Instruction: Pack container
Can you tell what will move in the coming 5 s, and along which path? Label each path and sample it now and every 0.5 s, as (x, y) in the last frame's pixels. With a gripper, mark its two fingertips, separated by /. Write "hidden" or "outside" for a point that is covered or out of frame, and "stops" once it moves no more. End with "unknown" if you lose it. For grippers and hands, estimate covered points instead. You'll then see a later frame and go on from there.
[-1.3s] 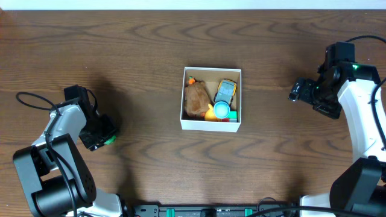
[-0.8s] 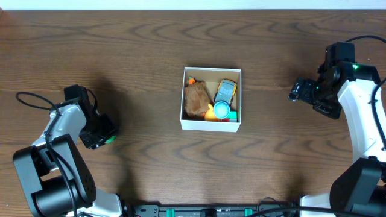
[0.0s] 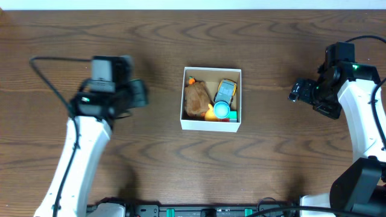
small green toy: hidden (182, 87) (188, 100) (193, 113) (194, 116) stops
left gripper: (122, 71)/(133, 75) (163, 74)/(179, 83) (143, 71)/(169, 81) (123, 68)/(159, 79) (106, 84)/(145, 92) (90, 107)/(129, 110) (90, 119)/(128, 120) (90, 129)/(129, 131) stops
right gripper: (300, 79)/(334, 92) (299, 77)/(333, 89) (297, 74)/(331, 84) (295, 71)/(329, 79) (294, 76)/(329, 82) (294, 85)/(330, 88) (291, 106)/(328, 111) (289, 128)/(325, 135) (291, 125)/(327, 129) (285, 119)/(321, 120) (282, 119)/(317, 119)

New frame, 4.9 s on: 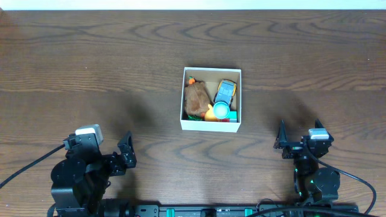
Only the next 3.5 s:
left gripper: (90, 130)/(129, 131) (90, 130)/(129, 131) (92, 132)/(131, 133) (97, 138)/(135, 138) (98, 127)/(135, 127) (97, 121)/(133, 121) stops

